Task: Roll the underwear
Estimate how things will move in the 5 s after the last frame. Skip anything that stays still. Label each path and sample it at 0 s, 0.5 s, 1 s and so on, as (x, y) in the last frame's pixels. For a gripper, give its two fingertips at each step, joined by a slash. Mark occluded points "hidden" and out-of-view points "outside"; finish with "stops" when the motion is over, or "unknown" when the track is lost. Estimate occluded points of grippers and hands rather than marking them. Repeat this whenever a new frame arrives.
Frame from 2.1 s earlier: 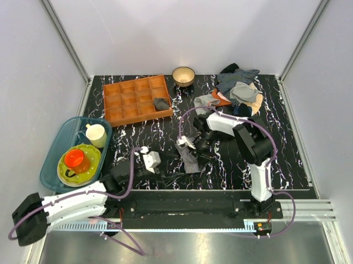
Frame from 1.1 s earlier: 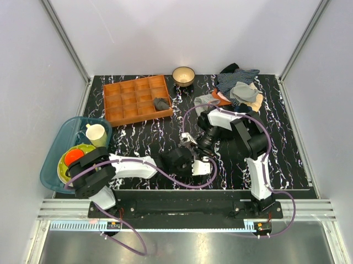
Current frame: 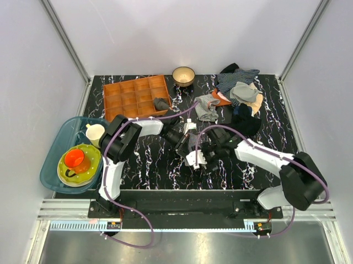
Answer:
grey striped underwear: (194, 146) (194, 144) (194, 147) (195, 149) (197, 153) (196, 151) (195, 149) (194, 152) (193, 156) (193, 158) (194, 159)
robot's left gripper: (190, 160)/(190, 160) (183, 152)/(187, 155) (181, 158)/(185, 172) (193, 156)/(194, 171) (195, 161)/(195, 162) (192, 155)/(192, 156) (192, 154)/(193, 154) (189, 149)/(193, 151) (167, 142)/(177, 147) (177, 153)/(184, 154) (185, 155)/(191, 157)
robot's right gripper: (203, 168)/(196, 154) (199, 161)/(198, 158) (200, 161)/(199, 159) (202, 163)/(201, 162) (206, 161)/(205, 158) (219, 156)/(218, 143) (204, 165)/(199, 151) (198, 152)/(196, 147) (197, 157)/(196, 154) (198, 163)/(197, 160) (198, 163)/(198, 161)

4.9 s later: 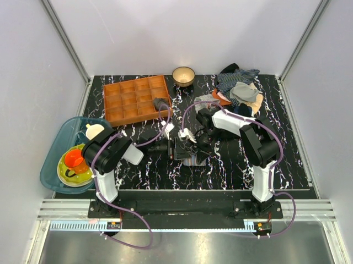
grey striped underwear: (194, 159) (194, 160) (195, 162) (191, 155) (171, 129) (143, 102) (145, 105) (147, 107) stops
robot's left gripper: (185, 154)/(191, 156) (190, 160)/(192, 161) (191, 161)/(192, 161) (189, 158)/(190, 158) (165, 124)/(166, 125) (138, 105)/(140, 105) (141, 107)/(143, 107) (142, 109)/(144, 108) (145, 109)/(147, 109) (142, 109)/(150, 109) (140, 106)/(146, 106)
robot's right gripper: (198, 163)/(198, 161) (199, 164)/(199, 161) (200, 165)/(199, 161) (203, 155)/(202, 145) (210, 150)/(211, 139) stops

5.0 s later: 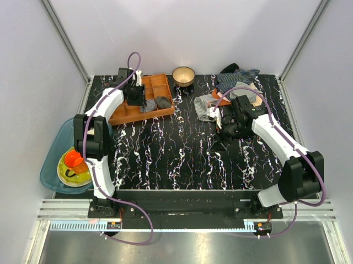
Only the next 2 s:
robot's left gripper: (140, 105)/(146, 105) (145, 104)/(147, 104) (146, 109)/(147, 109) (146, 110)/(147, 110) (139, 98)/(149, 99)

